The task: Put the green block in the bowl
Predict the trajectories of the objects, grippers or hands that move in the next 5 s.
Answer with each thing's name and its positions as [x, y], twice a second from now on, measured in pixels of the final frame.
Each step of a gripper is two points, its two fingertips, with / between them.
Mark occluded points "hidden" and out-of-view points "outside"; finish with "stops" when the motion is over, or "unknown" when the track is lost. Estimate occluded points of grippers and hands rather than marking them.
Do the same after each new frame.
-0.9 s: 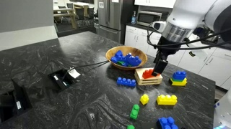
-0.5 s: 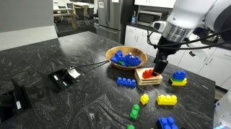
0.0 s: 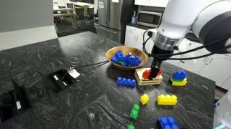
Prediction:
gripper: [153, 66]/[150, 78] [148, 67]/[147, 80] [147, 71]/[146, 85] [139, 85]/[140, 101] [137, 88]/[139, 103] [138, 89]/[140, 104] [143, 98]/[141, 113] [144, 99]/[139, 113] [140, 104]/[128, 113] [145, 110]/[129, 114] [146, 110]/[129, 112]

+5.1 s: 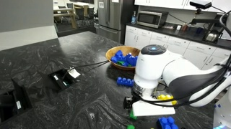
green two-stud block: [135, 112] [137, 112] [137, 113] [135, 108] [134, 89] [133, 72] [130, 64] [127, 63] [126, 64] [125, 64] [124, 64]
gripper: [146, 110]/[129, 112] [143, 111]/[132, 111] [140, 112]/[134, 112] [136, 109]/[130, 109] [135, 89]/[130, 90] [134, 69]/[129, 70] [132, 63]/[127, 63] [128, 60]/[123, 60] [126, 59]/[118, 60] [126, 59]/[118, 60] [125, 62]/[114, 65]

